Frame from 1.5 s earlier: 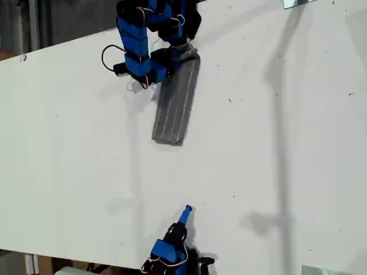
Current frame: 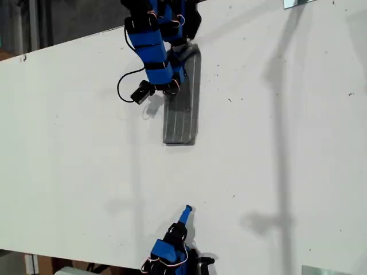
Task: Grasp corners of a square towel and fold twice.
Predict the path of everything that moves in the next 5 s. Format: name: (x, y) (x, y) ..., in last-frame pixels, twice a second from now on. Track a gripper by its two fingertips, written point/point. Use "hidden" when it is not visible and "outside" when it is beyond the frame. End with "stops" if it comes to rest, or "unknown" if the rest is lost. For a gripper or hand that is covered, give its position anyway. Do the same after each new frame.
grey striped towel: (182, 96) (182, 96) (182, 96) (182, 96) (182, 96) (188, 93) (203, 87) (206, 85) stops
robot's right gripper: (186, 101)/(186, 101) (185, 101)/(185, 101) (185, 102)/(185, 102) (185, 101)/(185, 101) (185, 101)/(185, 101) (185, 100)/(182, 93) (185, 100)/(181, 91) (186, 100)/(181, 90) (186, 100)/(181, 91) (187, 99)/(182, 90) (188, 97)/(183, 88)

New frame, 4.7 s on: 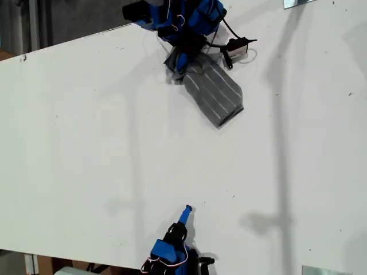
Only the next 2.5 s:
robot's right gripper: (187, 99)/(182, 89) (187, 96)/(182, 87) (187, 90)/(181, 81) (186, 81)/(180, 73) (185, 74)/(179, 66) (187, 70)/(181, 63)

